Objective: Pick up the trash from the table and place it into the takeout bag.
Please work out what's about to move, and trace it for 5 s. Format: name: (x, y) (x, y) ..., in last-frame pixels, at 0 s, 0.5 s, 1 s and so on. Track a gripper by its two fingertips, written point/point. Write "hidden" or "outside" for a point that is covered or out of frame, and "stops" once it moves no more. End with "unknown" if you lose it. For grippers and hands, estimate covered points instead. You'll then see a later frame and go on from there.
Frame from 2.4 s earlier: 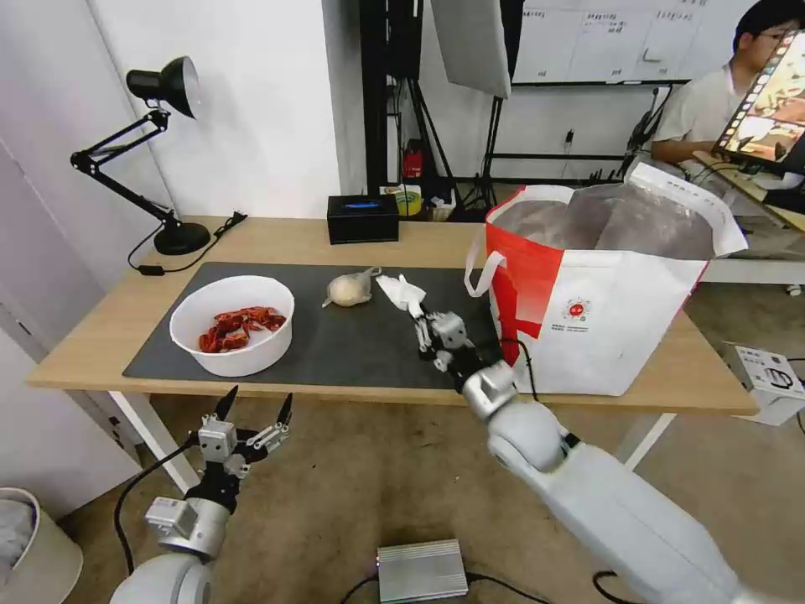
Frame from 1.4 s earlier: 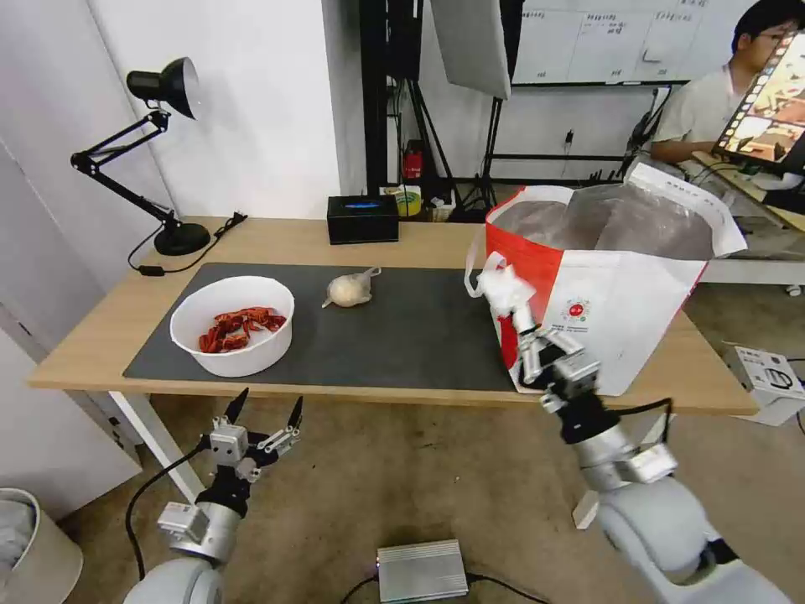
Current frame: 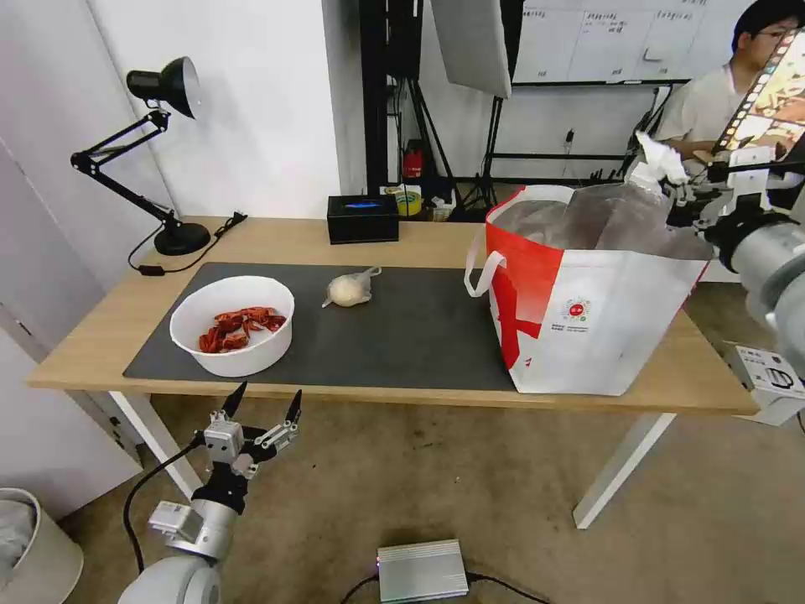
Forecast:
crumpled white tissue: (659, 162) (681, 196) (661, 221) hidden hidden hidden hidden hidden hidden hidden hidden
robot's left gripper: (243, 385)/(300, 393) (249, 381)/(305, 389) (249, 383)/(306, 392) (249, 381)/(306, 390) (249, 380)/(305, 389) (247, 379)/(304, 387) (238, 382)/(295, 388) (226, 384)/(283, 387) (213, 393)/(272, 394) (224, 400)/(282, 402) (234, 394)/(291, 396)
robot's right gripper: (661, 175)/(661, 175) (673, 210)/(670, 210) (688, 220)/(650, 219) (692, 224)/(626, 222) (664, 187)/(603, 186) (624, 177)/(560, 191) (598, 272)/(530, 291) (585, 328)/(522, 337) (575, 374)/(511, 379) (557, 404)/(497, 403) (560, 401)/(500, 404)

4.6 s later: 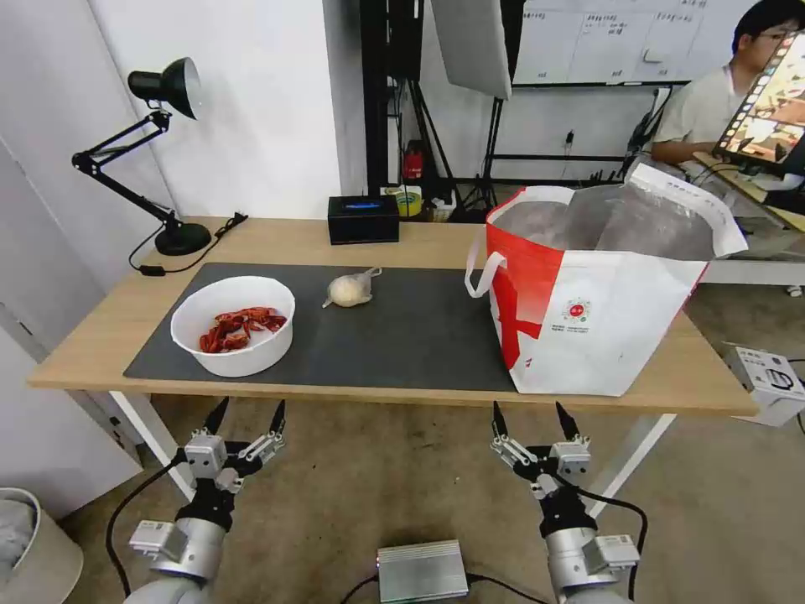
robot's left gripper: (226, 401)/(284, 403) (233, 394)/(290, 396) (221, 404)/(279, 403) (207, 414)/(267, 410) (204, 418)/(265, 415) (210, 421)/(270, 420) (211, 426)/(271, 425) (226, 426)/(285, 429) (224, 434)/(283, 437) stops
robot's right gripper: (557, 406)/(496, 406) (560, 400)/(500, 403) (537, 377)/(482, 382) (479, 352)/(431, 357) (422, 298)/(375, 306) (384, 257)/(340, 266) (354, 248)/(311, 258) (367, 264)/(327, 275) (363, 281)/(324, 294) (362, 285)/(328, 298) (349, 288)/(336, 293)

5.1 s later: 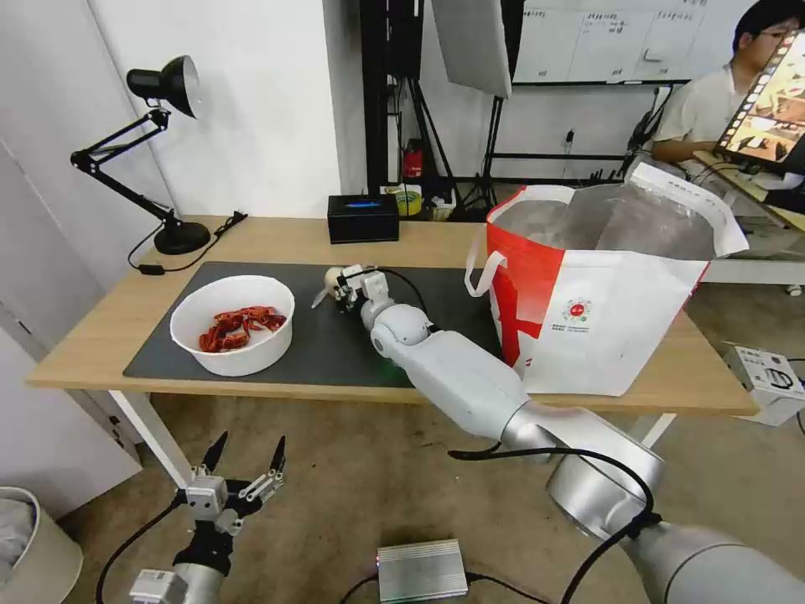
beige food in small clear bag: (341, 282) (365, 288) (390, 295) (416, 303) (455, 311) (481, 310) (608, 198) (665, 141) (661, 157) (640, 197) (614, 226)
robot's left gripper: (225, 437)/(285, 440) (214, 436)/(274, 438) (206, 430)/(267, 434) (203, 424)/(264, 429) (215, 428)/(274, 434) (197, 430)/(259, 433) (201, 436)/(262, 438) (215, 432)/(274, 437) (224, 430)/(282, 436) (229, 428)/(287, 434) (223, 425)/(282, 432)
robot's right gripper: (346, 285)/(336, 289) (347, 271)/(344, 272) (373, 276)/(370, 278) (412, 304)/(409, 306) (453, 313)/(450, 315) (482, 305)/(478, 307) (605, 191)/(601, 192) (673, 133)/(669, 133) (663, 158)/(659, 157) (645, 197)/(635, 194) (660, 209)/(619, 194)

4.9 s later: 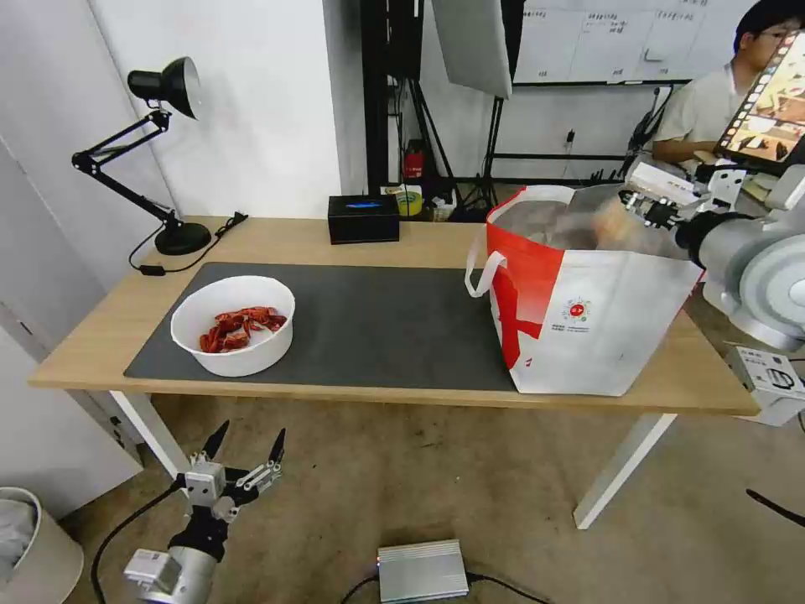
robot's left gripper: (225, 425)/(284, 432) (222, 424)/(281, 430) (214, 421)/(274, 426) (204, 410)/(264, 413) (205, 409)/(265, 413) (203, 400)/(263, 403) (207, 389)/(265, 394) (209, 386)/(266, 391) (206, 385)/(264, 389) (203, 386)/(263, 390) (180, 343)/(242, 346)
robot's right gripper: (657, 206)/(622, 194) (653, 192)/(601, 173) (622, 156)/(563, 159) (591, 229)/(530, 241) (579, 293)/(517, 305) (584, 353)/(524, 352) (567, 392)/(506, 394) (560, 401)/(500, 405) (543, 403)/(484, 413) stops

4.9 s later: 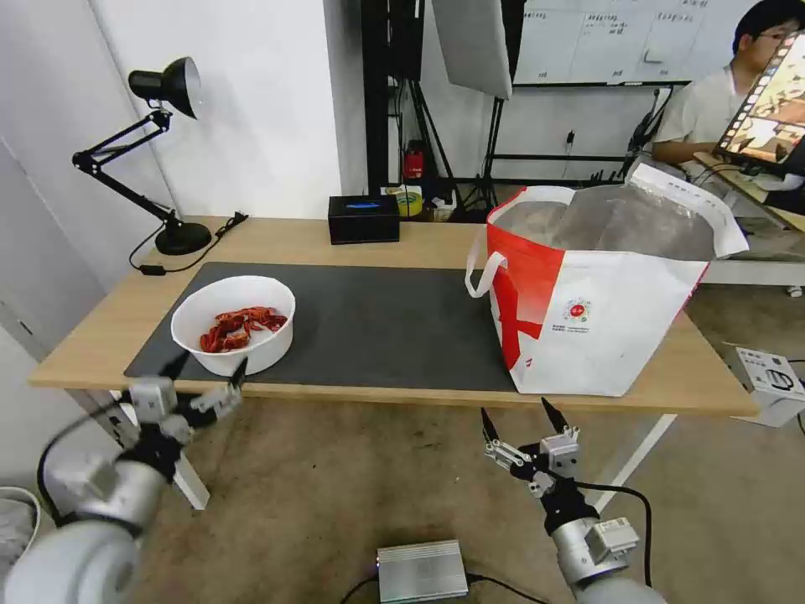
white bowl of crayfish shells: (233, 325) (233, 325) (233, 325) (233, 325) (233, 325) (233, 325) (241, 329) (252, 334) (274, 339) (320, 339) (385, 333)
robot's left gripper: (186, 357)/(247, 362) (158, 304)/(216, 301) (160, 304)/(214, 297) (167, 306)/(216, 300) (167, 317)/(215, 312) (186, 320)/(218, 317) (205, 321)/(209, 320) (210, 325)/(210, 325) (231, 318)/(231, 318) (280, 312)/(280, 312) (337, 295)/(338, 295)

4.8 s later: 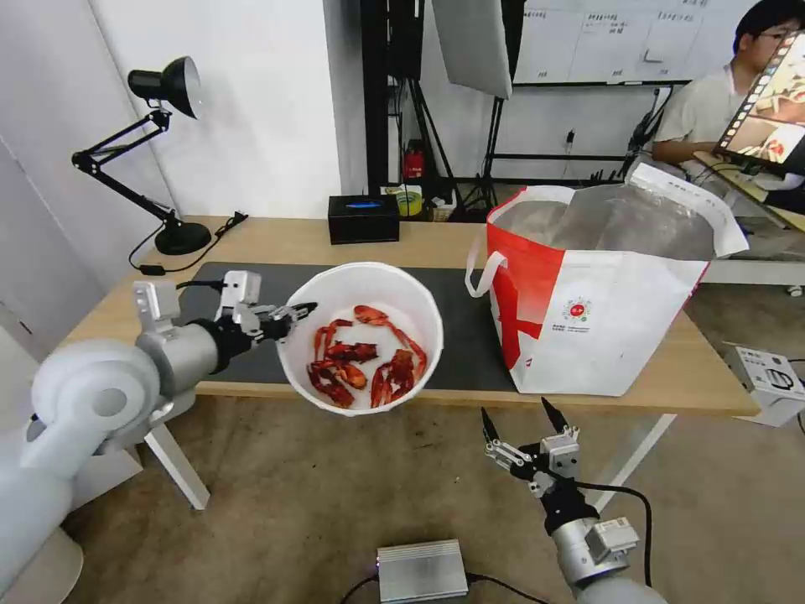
white bowl of crayfish shells: (360, 338) (423, 324) (485, 310) (568, 293) (621, 252) (675, 211) (685, 187) (658, 180) (632, 191) (606, 215) (601, 247)
robot's left gripper: (316, 303)/(316, 303) (372, 285)/(372, 285) (432, 260)/(433, 260) (508, 243)/(509, 244) (553, 207)/(553, 207) (597, 168)/(597, 168) (607, 159)/(607, 159) (582, 149)/(582, 149) (549, 182)/(549, 182) (538, 198)/(538, 198) (528, 207)/(558, 204)

